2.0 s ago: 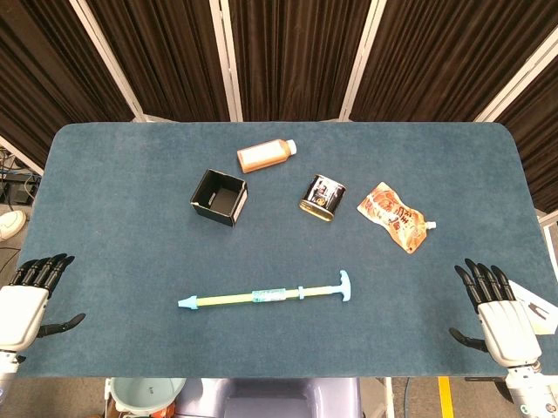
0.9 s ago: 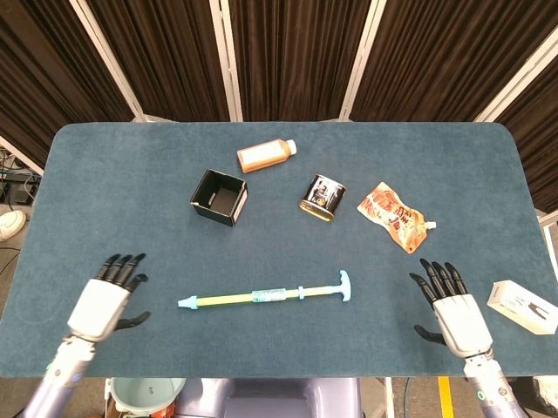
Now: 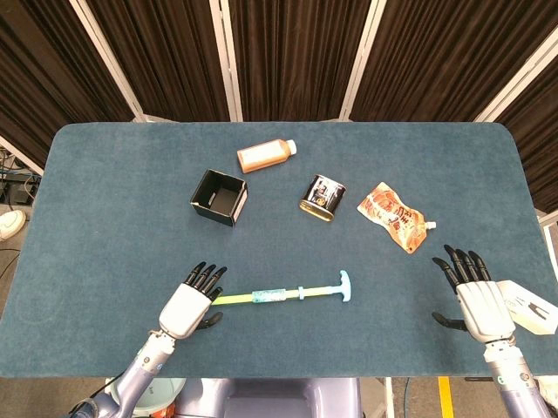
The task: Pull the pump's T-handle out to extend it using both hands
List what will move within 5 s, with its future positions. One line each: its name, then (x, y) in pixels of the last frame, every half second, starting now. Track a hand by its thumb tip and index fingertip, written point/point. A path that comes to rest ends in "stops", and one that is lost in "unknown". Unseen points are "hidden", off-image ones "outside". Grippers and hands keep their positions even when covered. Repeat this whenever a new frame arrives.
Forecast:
blue and yellow T-handle pump: (265, 295) (265, 298) (264, 294) (271, 299) (278, 304) (283, 313) (282, 307) (287, 309) (290, 307) stops
left robot hand: (221, 313)/(221, 290) (220, 311)/(219, 287) (219, 308)/(217, 287) (224, 317)/(223, 295) (230, 324)/(230, 301) (234, 331)/(235, 308) (232, 323)/(233, 301) (238, 326)/(239, 304) (242, 321)/(241, 301) stops
right robot hand: (432, 314)/(432, 259) (439, 311)/(439, 256) (436, 310)/(438, 255) (405, 324)/(400, 276) (364, 323)/(361, 286) (347, 318)/(341, 285) (353, 314)/(348, 284) (353, 316)/(347, 286) (350, 317)/(345, 294) (346, 316)/(350, 300) (350, 314)/(356, 299)

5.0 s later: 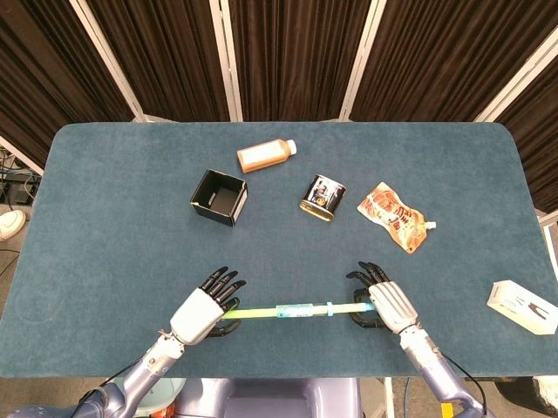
blue and yellow T-handle pump: (292, 311) (291, 305) (297, 295) (301, 292) (304, 287) (307, 281) (310, 277) (311, 274) (316, 273) (320, 277) (303, 273)
left robot hand: (240, 321)/(238, 301) (228, 320)/(227, 300) (221, 320)/(219, 300) (218, 322)/(215, 301) (214, 325)/(211, 304) (211, 326)/(209, 305) (209, 328)/(208, 306) (210, 330)/(209, 309) (213, 331)/(212, 309) (219, 324)/(217, 301) (209, 310)/(208, 289)
right robot hand: (350, 314)/(356, 299) (364, 304)/(371, 287) (378, 286)/(386, 269) (390, 273)/(398, 256) (402, 260)/(410, 241) (409, 247)/(419, 226) (414, 235)/(424, 214) (418, 226)/(427, 204) (424, 222)/(431, 196) (431, 237)/(428, 197) (422, 257)/(423, 212)

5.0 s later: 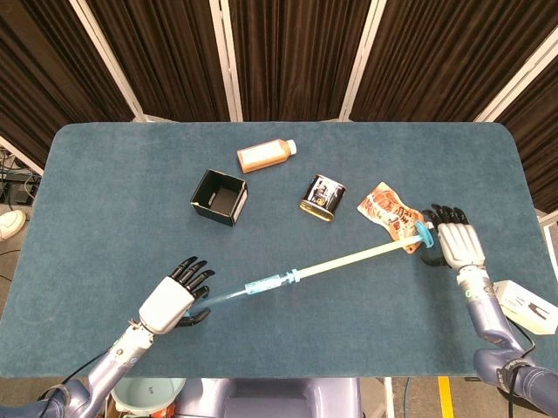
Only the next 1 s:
left robot hand: (209, 310)/(208, 289) (198, 307)/(211, 274) (148, 302)/(147, 250)
right robot hand: (422, 257)/(423, 212) (413, 287)/(409, 232) (451, 298)/(460, 238)

